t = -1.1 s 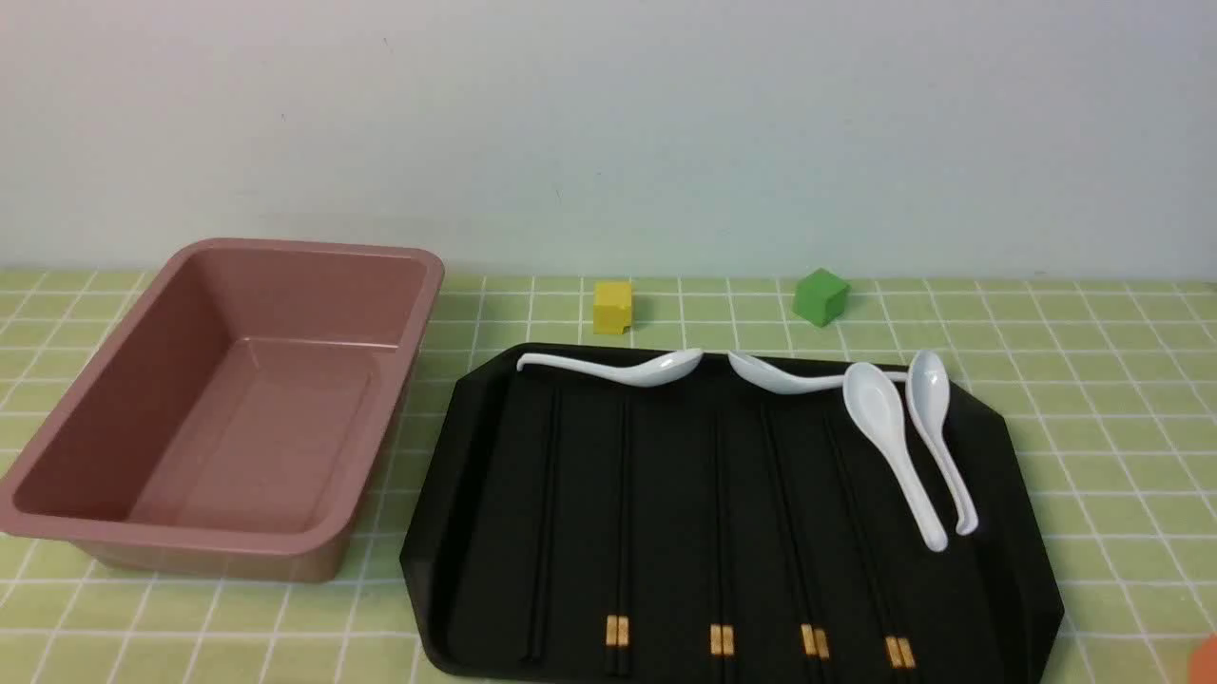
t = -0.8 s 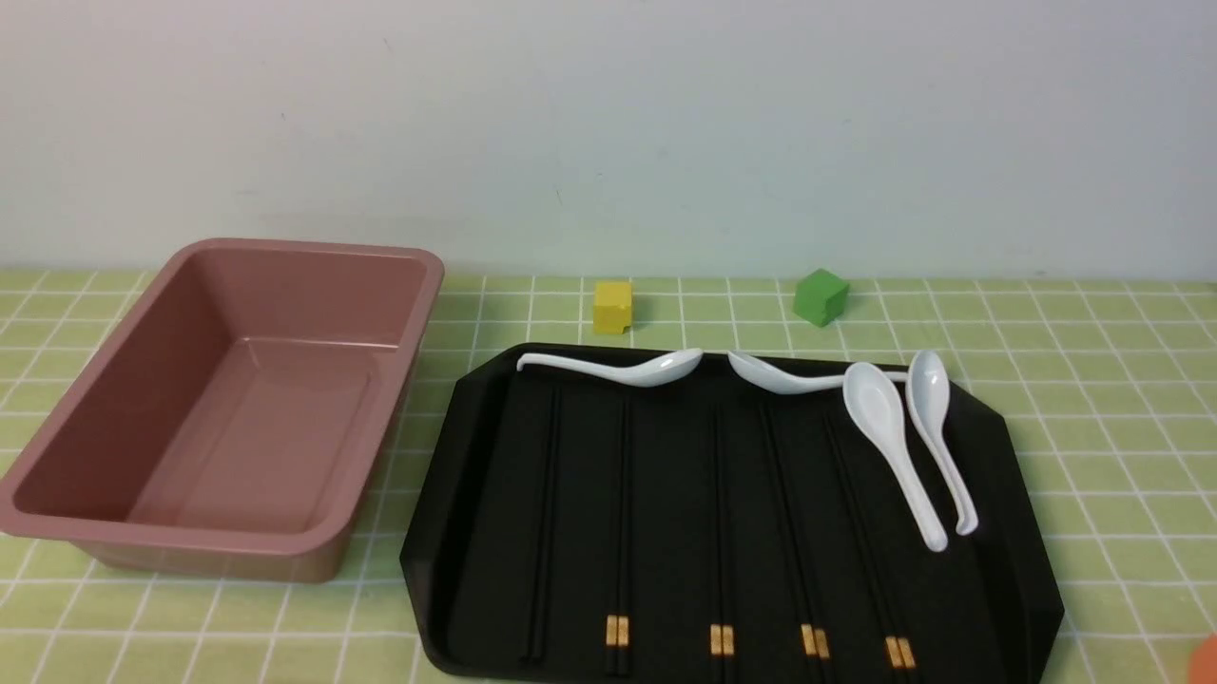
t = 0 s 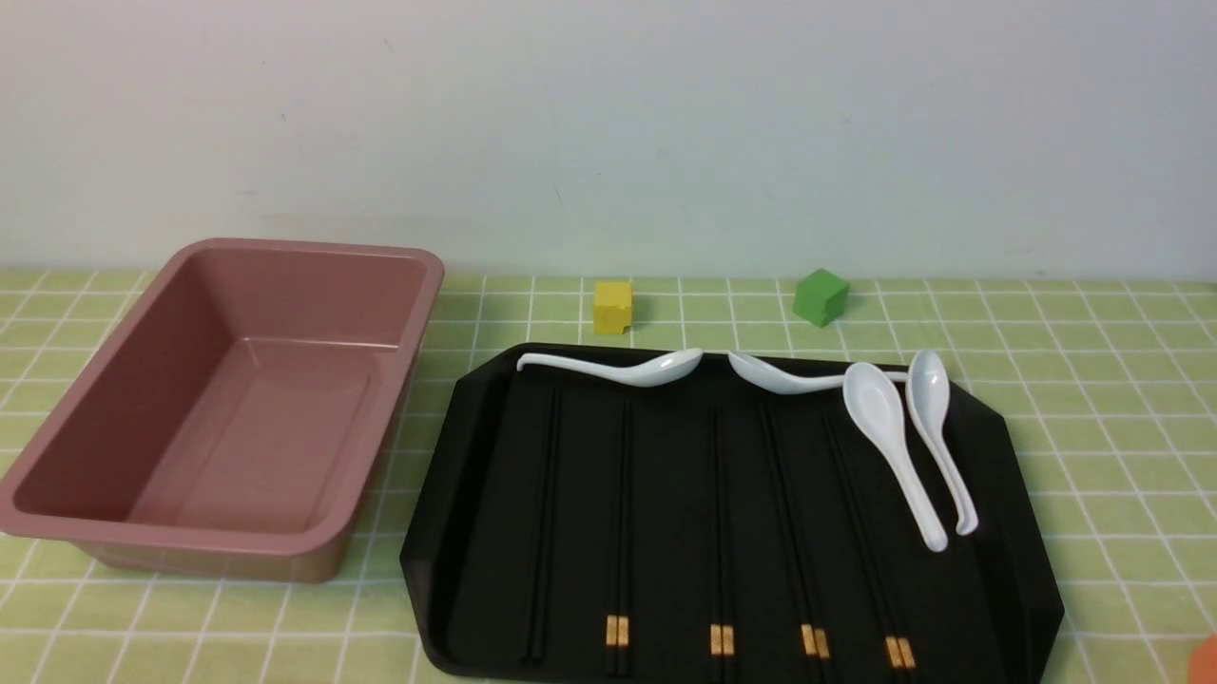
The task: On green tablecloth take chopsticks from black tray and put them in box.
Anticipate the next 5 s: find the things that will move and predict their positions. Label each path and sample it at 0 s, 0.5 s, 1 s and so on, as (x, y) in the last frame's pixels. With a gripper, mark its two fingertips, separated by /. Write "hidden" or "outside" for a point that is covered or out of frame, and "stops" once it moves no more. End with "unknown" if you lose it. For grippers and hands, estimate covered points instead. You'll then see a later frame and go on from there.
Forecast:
pair of plain black chopsticks: (544, 526) (544, 526) (544, 526) (544, 526) (544, 526) (544, 526) (544, 526) (544, 526) (538, 509) (491, 377) (299, 283)
robot's left gripper: outside outside outside (111, 679)/(76, 640) outside (371, 677)/(371, 677) (468, 562)/(503, 556) (504, 564)/(552, 560) (520, 563)/(566, 559) (536, 539)/(549, 537) (211, 307)/(228, 302)

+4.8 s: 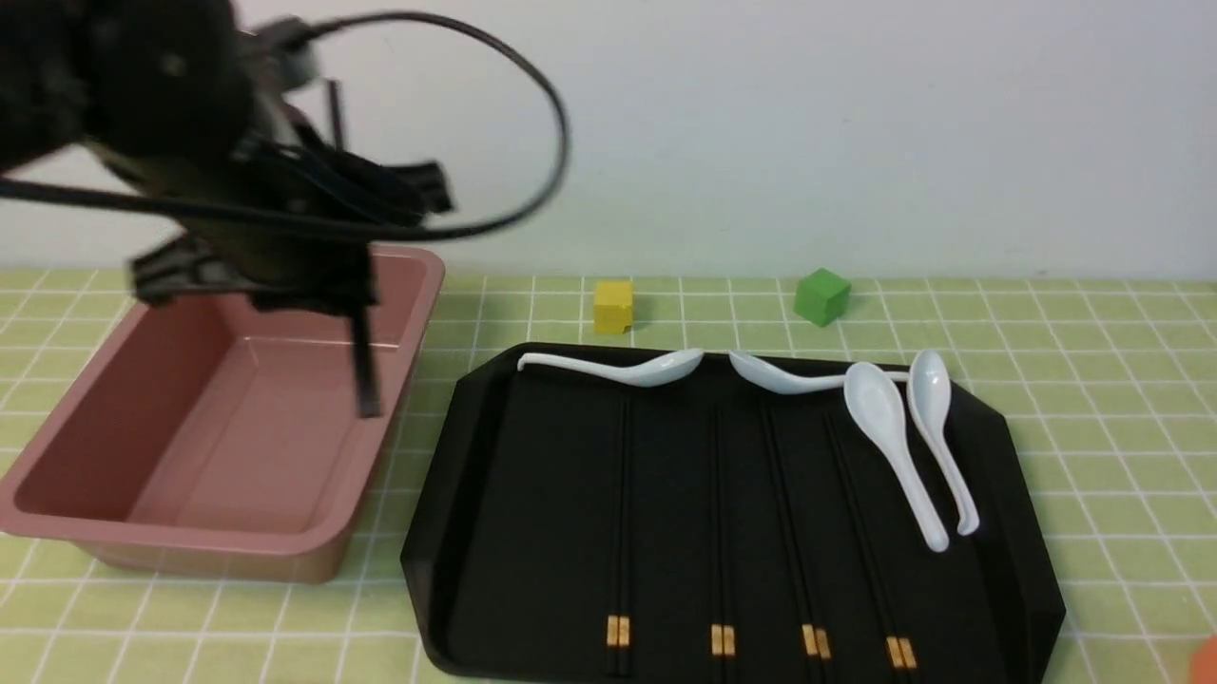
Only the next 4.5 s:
pair of plain black chopsticks: (352, 249) (194, 352) (289, 429) stops
robot's left gripper: (345, 299)/(361, 293) (187, 384)/(203, 382) (168, 416)/(207, 412) (40, 353)/(40, 353) outside outside outside outside stops

